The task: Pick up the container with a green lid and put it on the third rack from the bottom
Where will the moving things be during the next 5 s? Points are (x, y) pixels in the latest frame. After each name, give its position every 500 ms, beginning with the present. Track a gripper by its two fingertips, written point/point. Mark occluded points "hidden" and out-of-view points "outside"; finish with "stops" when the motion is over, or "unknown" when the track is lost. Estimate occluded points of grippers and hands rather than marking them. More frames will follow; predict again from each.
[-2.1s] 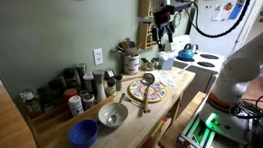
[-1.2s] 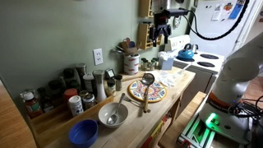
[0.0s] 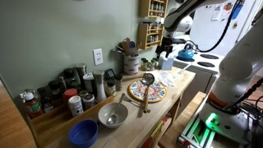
spice jar with green lid: (152, 65) (152, 65) (152, 65) (152, 65) (152, 65) (153, 62) (156, 53) (161, 39) (164, 24) (164, 14) (163, 10)
gripper: (166, 58)/(158, 59) (165, 57)/(157, 58) (159, 58)/(152, 60) (158, 60)/(151, 61) (155, 61)/(151, 62) (154, 62)/(151, 62) (158, 51)/(154, 51) (164, 37)/(160, 37) (168, 21)/(165, 20) (169, 6)/(165, 5) (168, 5)/(165, 3)

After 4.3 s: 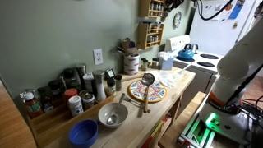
spice jar with green lid: (165, 16) (163, 12) (162, 8) (161, 5) stops
gripper: (169, 11)/(165, 10) (168, 5)/(165, 3) (169, 3)/(165, 1) outside outside (162, 1)/outside (160, 3)/(157, 1) (160, 3)/(156, 2) (159, 3)/(156, 2) (158, 5)/(155, 4) (160, 4)/(155, 2)

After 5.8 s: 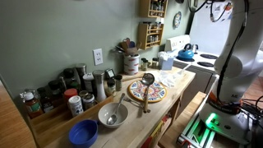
gripper: (161, 3)/(158, 2) (160, 6)/(160, 6) (160, 9)/(160, 9) (160, 8)/(159, 8) (159, 6)/(159, 6) (156, 5)/(156, 5) (156, 6)/(156, 6) (160, 5)/(160, 4) (165, 2)/(164, 2) (169, 1)/(165, 1) (163, 4)/(157, 3)

